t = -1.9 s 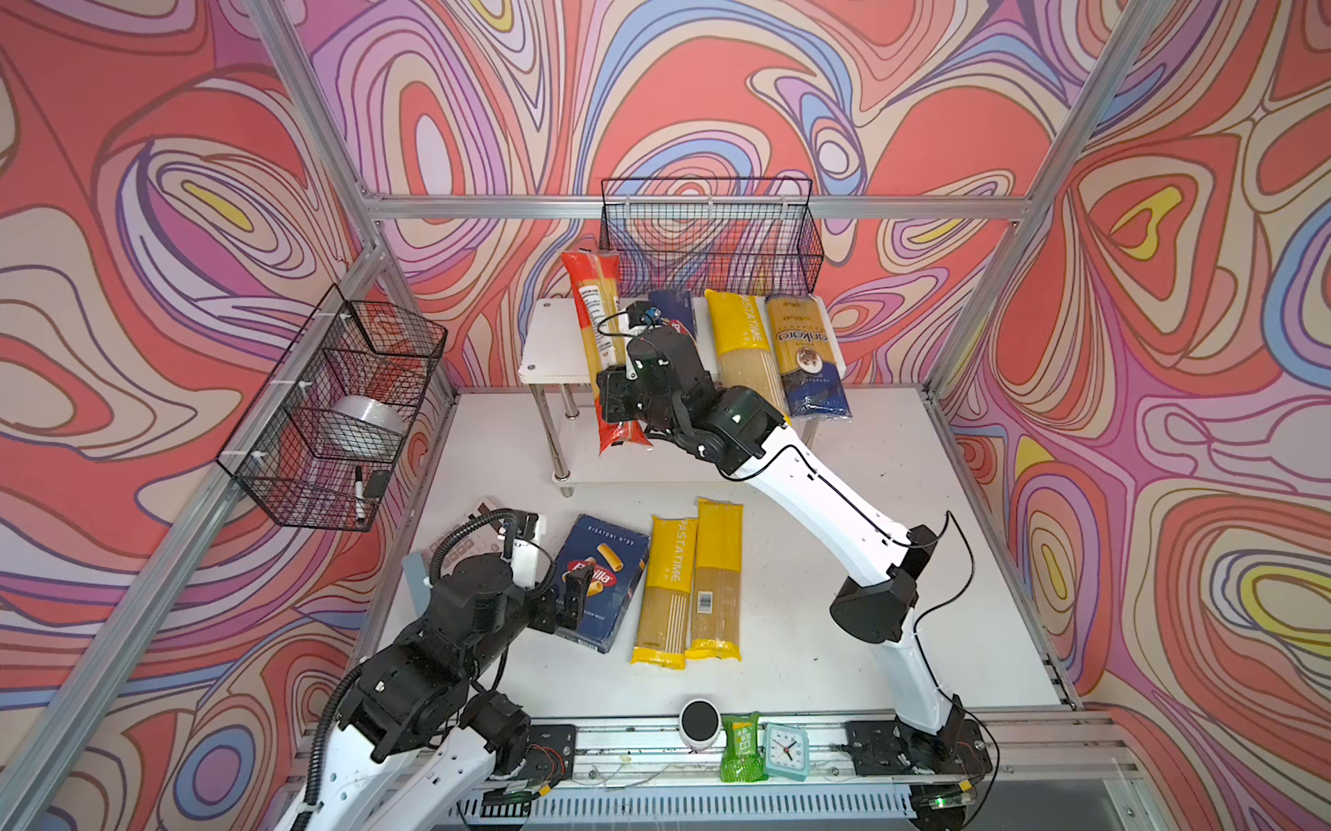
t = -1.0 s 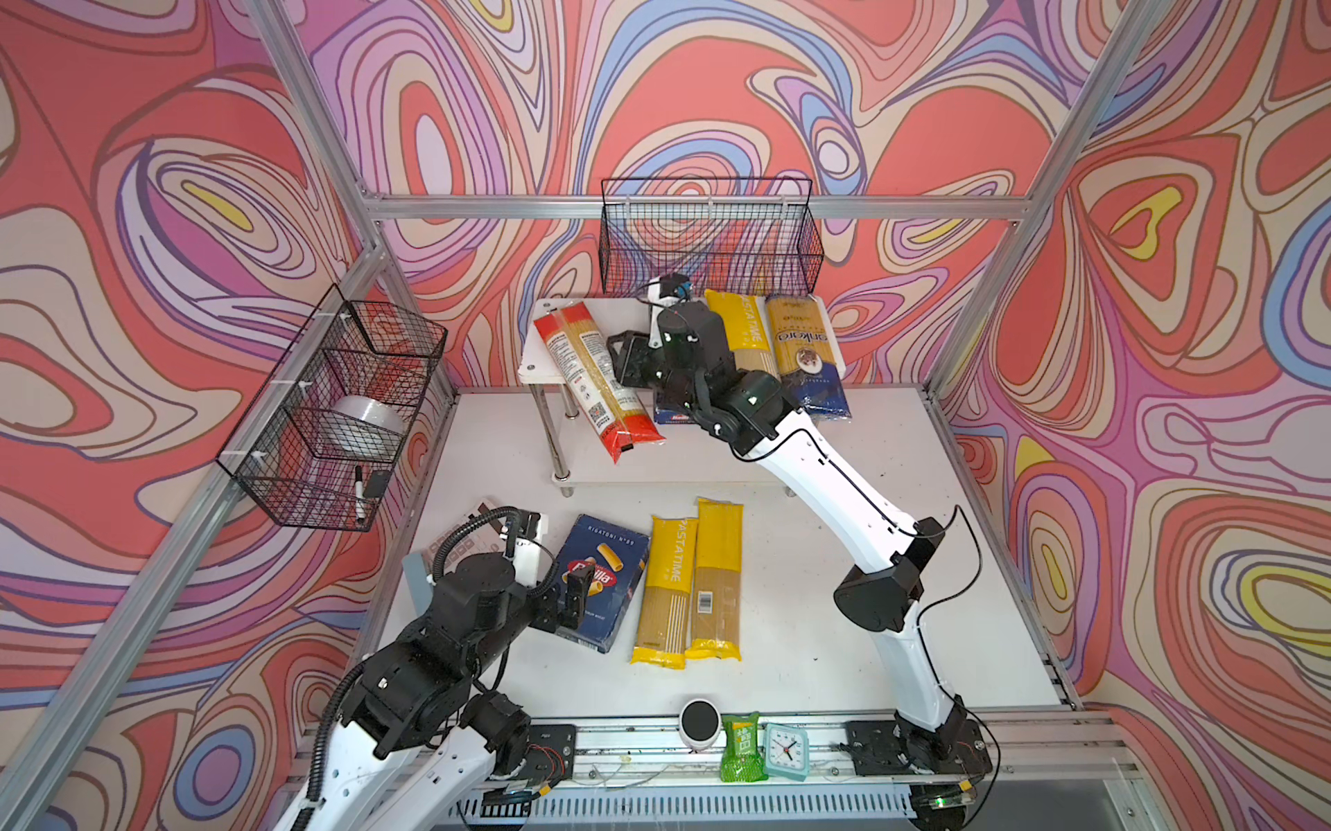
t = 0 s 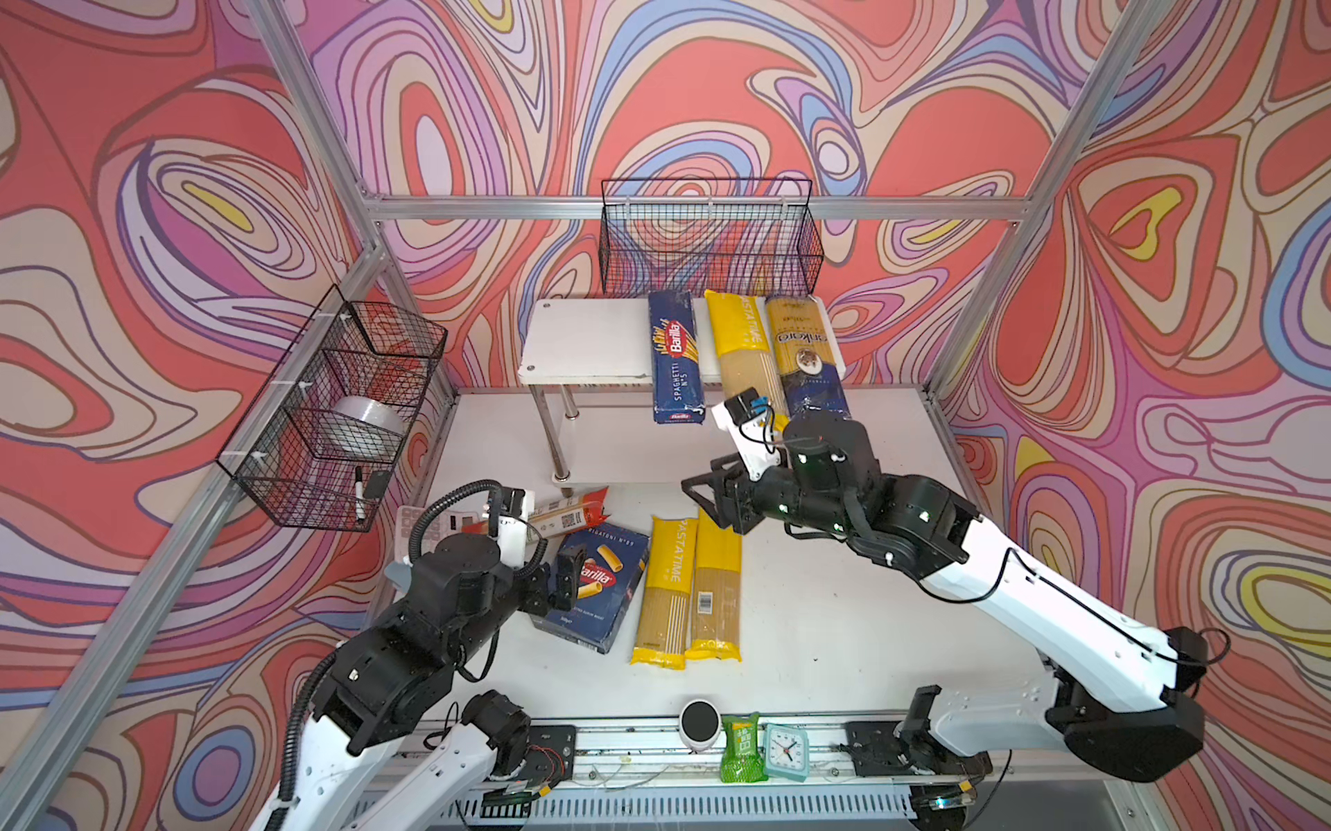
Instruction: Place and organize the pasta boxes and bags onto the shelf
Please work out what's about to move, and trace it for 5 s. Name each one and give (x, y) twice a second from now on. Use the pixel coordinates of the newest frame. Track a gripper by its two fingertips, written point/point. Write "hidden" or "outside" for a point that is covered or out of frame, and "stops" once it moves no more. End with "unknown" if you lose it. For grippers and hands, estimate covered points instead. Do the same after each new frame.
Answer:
robot's left gripper: (522, 534)/(586, 547) (519, 538)/(584, 547) (509, 544)/(575, 549) (508, 553)/(569, 544) (491, 528)/(546, 510) (493, 531)/(543, 510) (516, 514)/(562, 496) (534, 514)/(575, 492) (569, 508)/(606, 486) (519, 520)/(563, 495) (486, 551)/(533, 522)
robot's right gripper: (683, 485)/(708, 468) (681, 556)/(710, 532) (625, 553)/(658, 538) (668, 567)/(707, 557) (695, 586)/(734, 578) (705, 590)/(745, 584) (707, 583)/(747, 579) (709, 583)/(749, 580) (711, 582)/(752, 578) (712, 589)/(754, 587) (699, 591)/(741, 588)

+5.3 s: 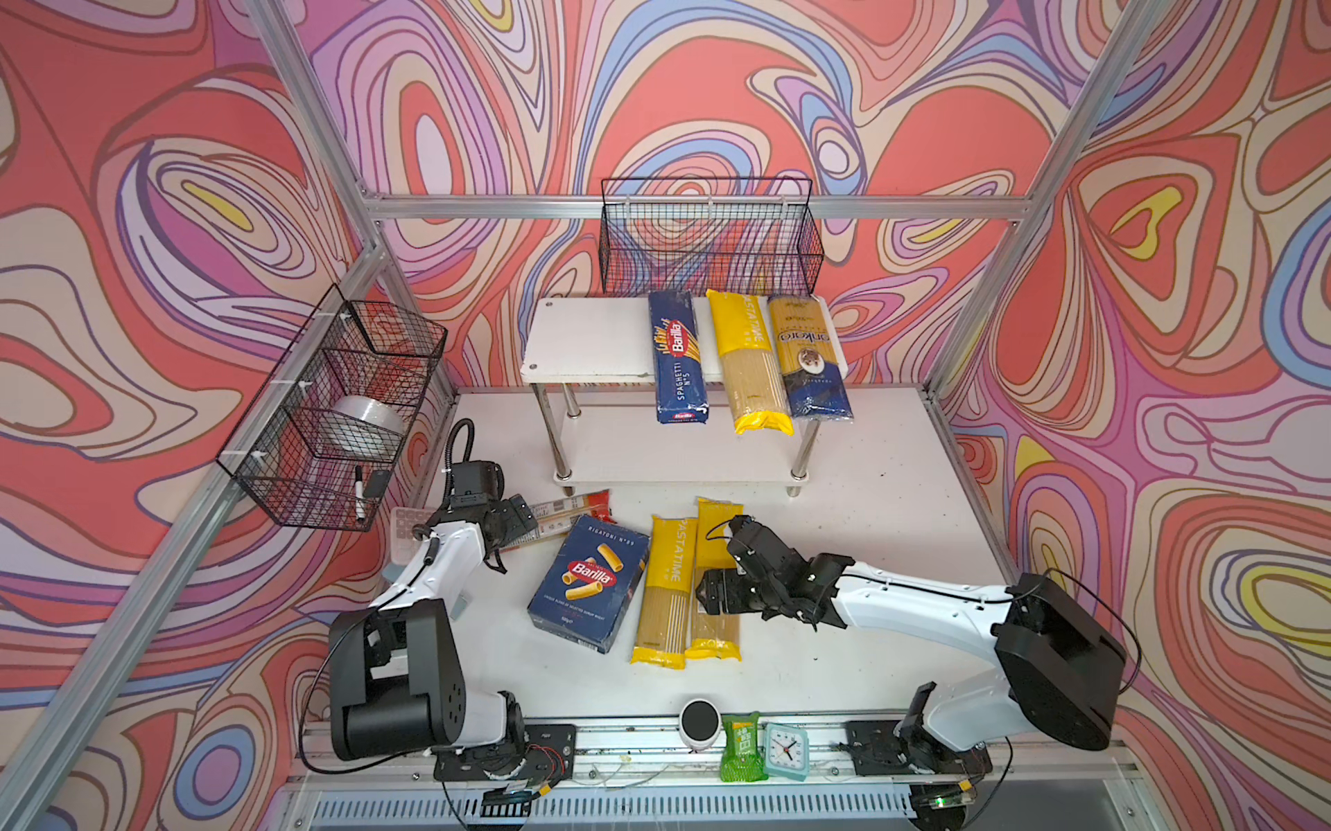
robot's left gripper: (474, 546)/(522, 518) (475, 548)/(522, 521) (495, 544)/(539, 517) (532, 550)/(574, 524) (524, 541)/(568, 514) (533, 545)/(580, 521) (549, 536)/(602, 528) (552, 540)/(605, 541) (548, 548)/(601, 552) stops
robot's right gripper: (697, 593)/(739, 590) (694, 594)/(735, 591) (697, 593)/(739, 589) (696, 589)/(738, 586) (701, 594)/(747, 592) (694, 596)/(740, 594) (691, 595)/(737, 594) (713, 604)/(762, 602) (718, 608)/(765, 598) (714, 612)/(760, 602) (717, 610)/(753, 603)

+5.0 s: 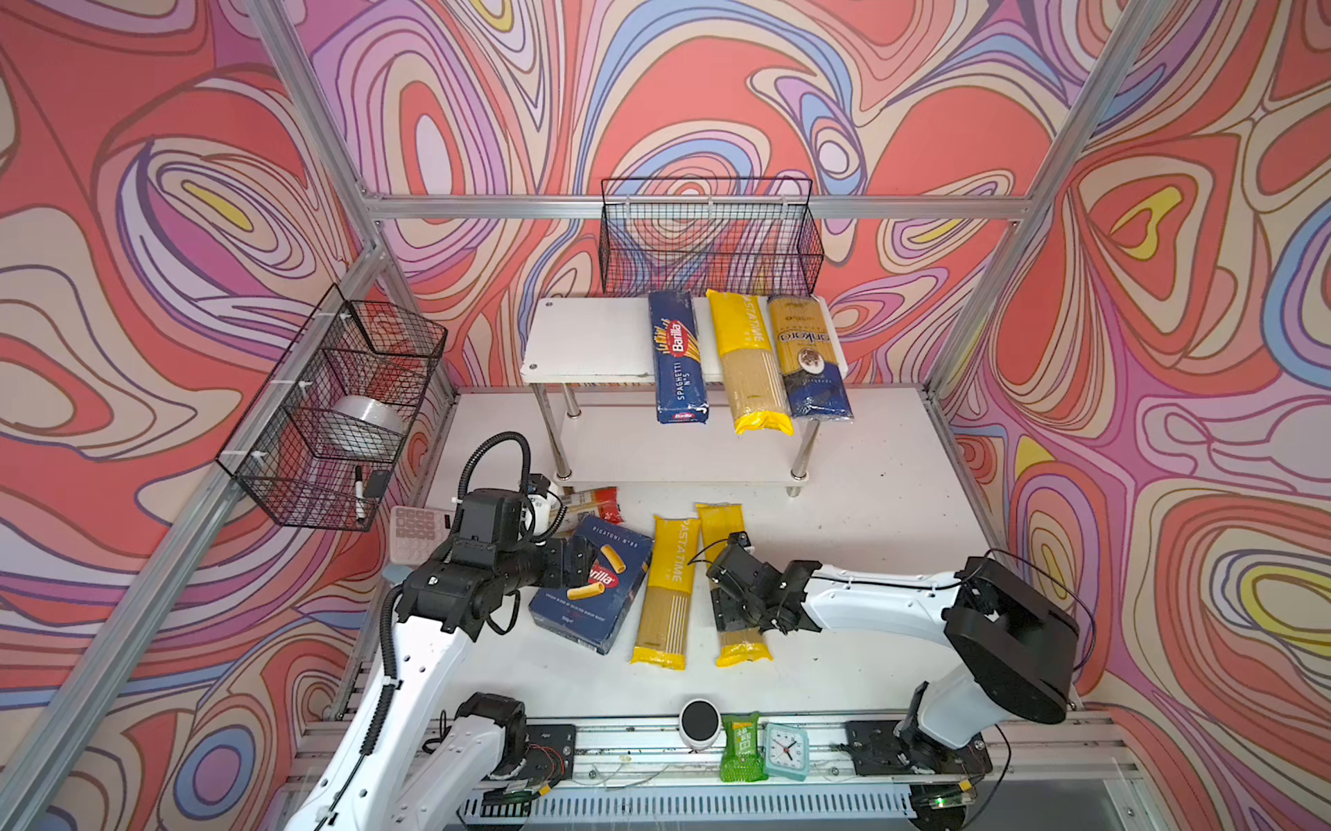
yellow spaghetti bag with barcode: (732, 584) (732, 582) (734, 581) (723, 580) (676, 585) (648, 552) (629, 486) (615, 410) (592, 372) (582, 348) (584, 358)
robot's left gripper: (541, 547)/(596, 551) (540, 547)/(594, 550) (539, 546)/(594, 550) (533, 545)/(589, 548) (521, 539)/(579, 538) (505, 539)/(563, 531) (511, 551)/(566, 543) (517, 551)/(572, 543) stops
robot's right gripper: (717, 610)/(753, 603) (726, 606)/(744, 604) (736, 607)/(746, 606) (729, 599)/(738, 598) (693, 609)/(703, 604) (660, 580)/(671, 576) (634, 526)/(645, 522) (621, 446)/(632, 443) (602, 401)/(611, 400) (589, 378)/(598, 377) (601, 345)/(613, 346)

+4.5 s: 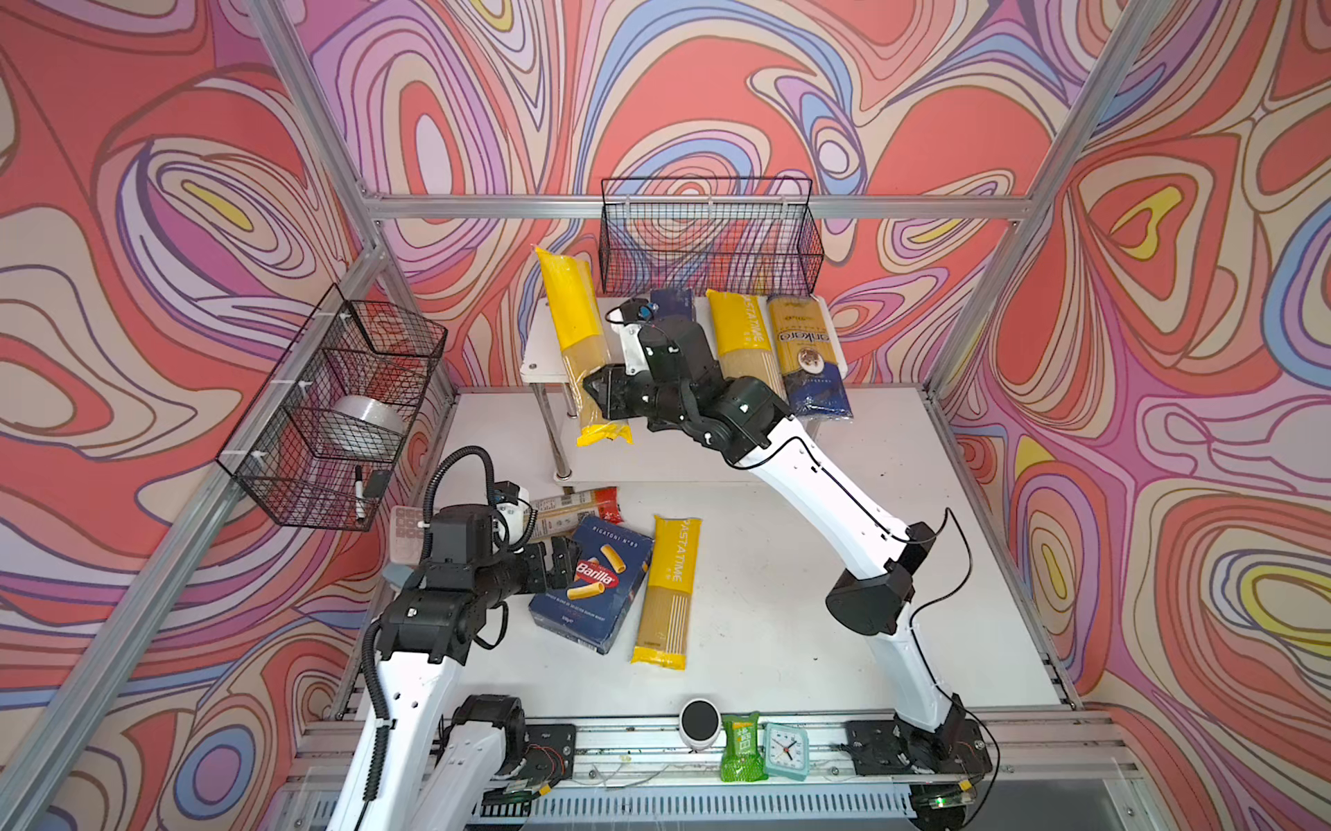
wide blue Barilla pasta box: (593, 582) (593, 582) (593, 582) (593, 582) (593, 582) (593, 582) (593, 582) (594, 582) (601, 581) (609, 580) (623, 579)
robot's left gripper: (526, 552)/(580, 547) (526, 552)/(580, 547) (524, 552)/(579, 547) (523, 551)/(577, 547) (522, 551)/(576, 547) (519, 552)/(574, 546) (517, 552)/(573, 546) (533, 579)/(582, 560) (533, 574)/(582, 557) (548, 575)/(594, 560) (593, 583)/(641, 577)
robot's right gripper: (589, 379)/(598, 378) (600, 345)/(613, 346) (598, 338)/(616, 339) (612, 402)/(623, 398) (623, 434)/(623, 434) (597, 432)/(597, 432) (580, 443)/(592, 437) (686, 530)/(707, 519) (730, 581)/(755, 573) (733, 583)/(759, 575) (735, 592)/(762, 586)

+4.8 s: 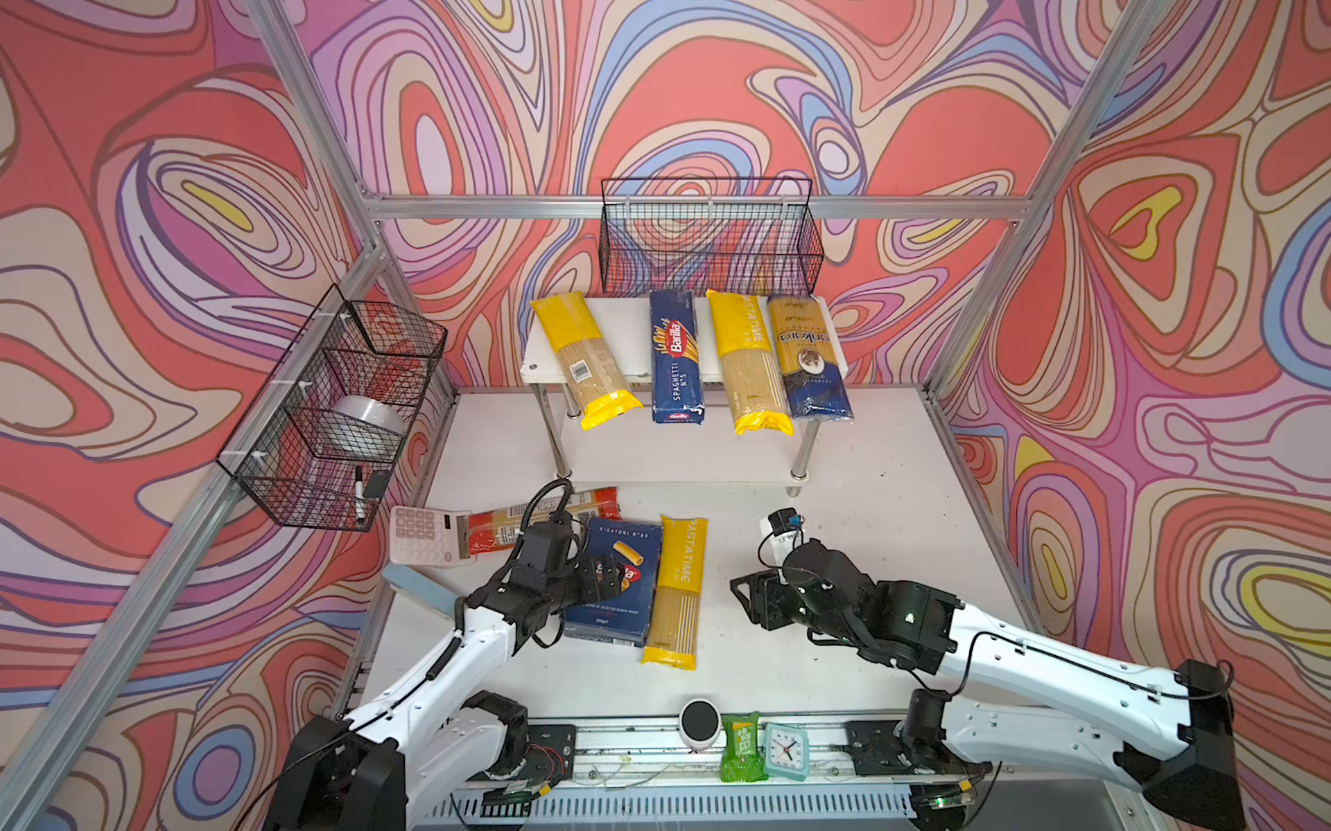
red spaghetti bag: (543, 519) (543, 519) (543, 519) (543, 519) (543, 519) (543, 519) (545, 528) (552, 550) (555, 563) stops
yellow spaghetti bag: (676, 592) (705, 590) (734, 588) stops
wide blue Barilla pasta box: (613, 580) (642, 579) (670, 578) stops
robot's left gripper: (575, 580)/(623, 570) (632, 576)/(682, 578) (531, 543)/(586, 528) (502, 528)/(548, 505) (520, 489)/(521, 488) (518, 484)/(519, 484) (532, 501)/(533, 500) (550, 535)/(552, 535) (578, 552)/(580, 551) (536, 545)/(537, 544) (533, 556)/(534, 555)
robot's right gripper: (732, 584)/(759, 578) (742, 593)/(769, 587) (750, 591)/(776, 586) (754, 596)/(779, 592) (756, 597)/(779, 595) (751, 598)/(773, 596) (755, 598)/(777, 595) (795, 593)/(817, 590) (762, 614)/(793, 609) (747, 609)/(778, 604) (747, 608)/(777, 602)

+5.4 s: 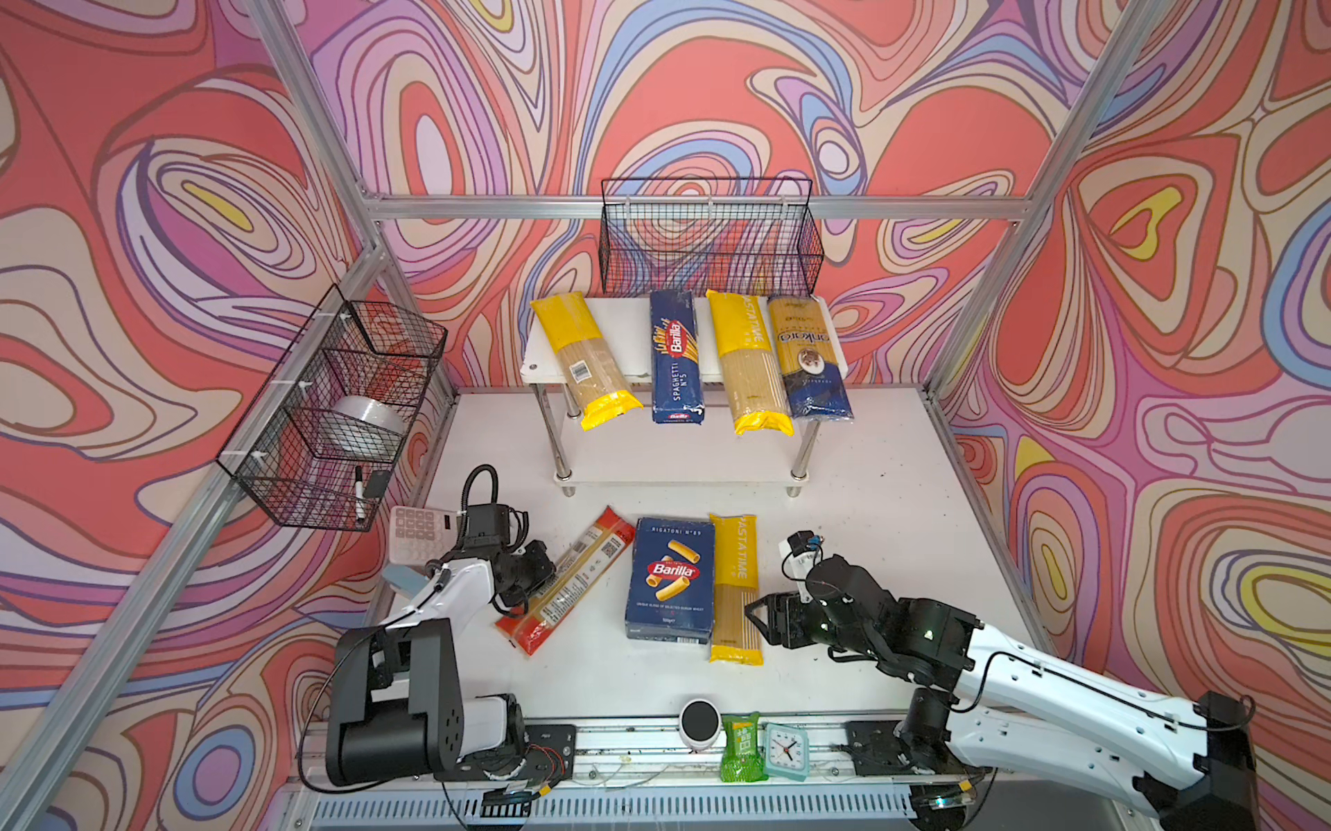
red spaghetti bag: (566, 580) (597, 596) stops
robot's left gripper: (552, 575)/(553, 574) (578, 588)/(581, 586) (562, 534)/(603, 521) (571, 556)/(617, 561) (598, 561)/(641, 573) (596, 558)/(641, 570) (586, 559)/(634, 571) (582, 560)/(631, 571) stops
robot's right gripper: (747, 610)/(777, 605) (744, 615)/(777, 610) (737, 608)/(778, 605) (730, 593)/(777, 590) (728, 605)/(775, 603) (717, 602)/(764, 599) (718, 607)/(766, 605) (740, 614)/(789, 615) (738, 608)/(786, 603) (727, 614)/(774, 605) (724, 616)/(770, 607)

